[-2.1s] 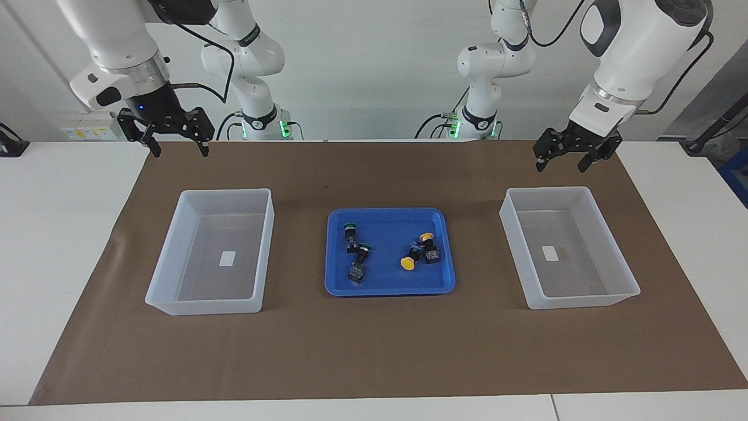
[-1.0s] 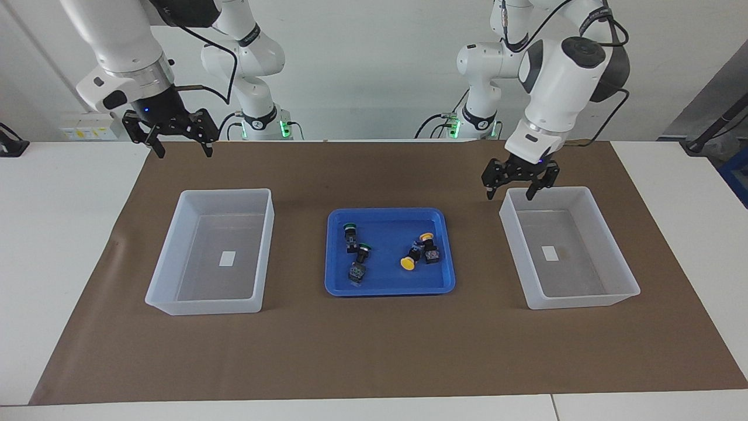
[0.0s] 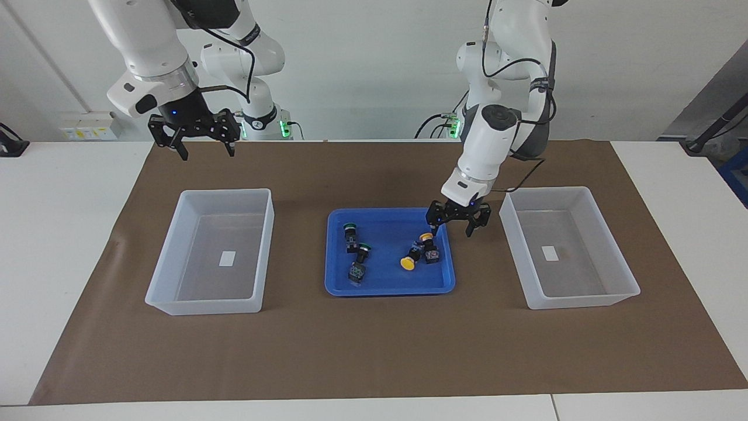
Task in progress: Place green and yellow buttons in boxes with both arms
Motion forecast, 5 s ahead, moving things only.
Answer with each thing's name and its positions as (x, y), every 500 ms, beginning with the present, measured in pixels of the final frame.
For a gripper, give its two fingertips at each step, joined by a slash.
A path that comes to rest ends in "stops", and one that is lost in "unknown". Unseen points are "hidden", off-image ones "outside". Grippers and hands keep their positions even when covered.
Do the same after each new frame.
green push button: (351, 237) (351, 237) (351, 237) (351, 237) (351, 237) (351, 237) (353, 236) (279, 227) (211, 241) (207, 249) (206, 267)
orange-yellow push button: (429, 247) (429, 247) (429, 247) (429, 247) (429, 248) (437, 250) (506, 253) (557, 256) (557, 261) (556, 262) (550, 267)
robot's left gripper: (430, 236)/(461, 237) (417, 234)/(447, 236) (410, 238)/(437, 239) (416, 242)/(429, 243) (418, 243)/(431, 244) (443, 243)/(457, 242) (513, 243)/(528, 243) (554, 243)/(569, 244) (542, 252)/(556, 253) (542, 252)/(567, 254) (535, 245)/(564, 246)
robot's right gripper: (193, 163)/(236, 159) (259, 204)/(297, 198) (305, 231)/(339, 223) (324, 235)/(355, 225) (336, 237)/(361, 228) (345, 237)/(358, 233) (345, 234)/(356, 231) (281, 216)/(294, 214) (206, 241)/(219, 239) (199, 261)/(212, 259) (189, 258)/(224, 253)

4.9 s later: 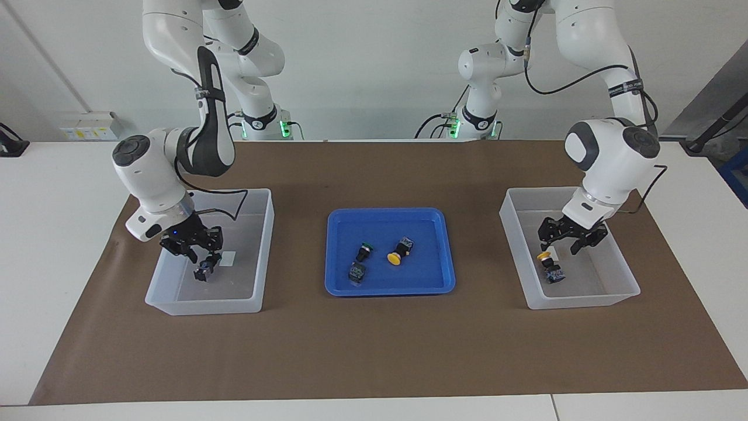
black button switch block: (356, 272) (356, 272) (356, 272) (356, 272) (356, 272) (354, 271) (341, 261) (316, 244) (280, 249) (214, 264) (232, 274)
yellow push button: (400, 251) (400, 251) (400, 251) (400, 251) (400, 251) (409, 254) (445, 265) (489, 265) (525, 262) (578, 258) (572, 258)
robot's left gripper: (544, 244)/(573, 247) (470, 246)/(496, 247) (428, 244)/(448, 247) (401, 250)/(420, 254) (397, 249)/(412, 253) (403, 252)/(417, 255) (443, 262)/(458, 263) (516, 257)/(532, 257) (566, 255)/(581, 255) (573, 252)/(587, 251) (565, 255)/(587, 251)
robot's right gripper: (189, 259)/(221, 255) (228, 249)/(264, 247) (296, 254)/(327, 261) (336, 266)/(364, 273) (340, 262)/(368, 267) (349, 264)/(362, 266) (336, 247)/(349, 250) (297, 237)/(311, 240) (227, 246)/(236, 253) (218, 253)/(227, 259) (213, 252)/(235, 259)

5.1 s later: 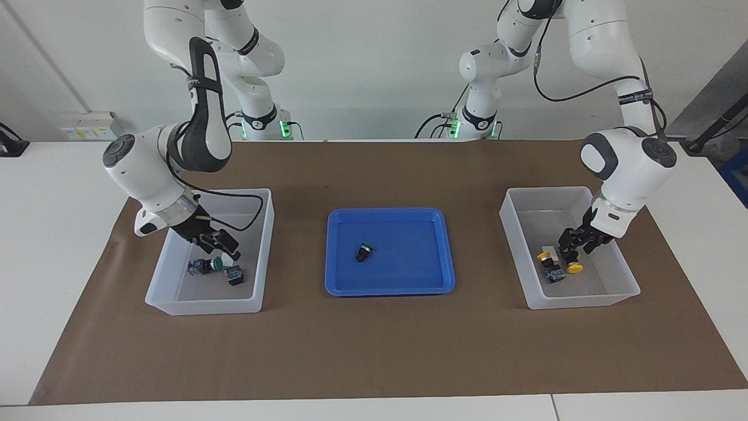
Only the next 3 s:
robot's left gripper: (565, 255)/(587, 252) (572, 239)/(599, 236) (552, 201)/(587, 198) (541, 156)/(581, 158) (528, 155)/(569, 159) (541, 159)/(582, 162) (547, 167)/(587, 169)
robot's right gripper: (212, 252)/(236, 258) (228, 245)/(264, 242) (240, 225)/(281, 224) (183, 188)/(227, 189) (157, 154)/(202, 155) stops

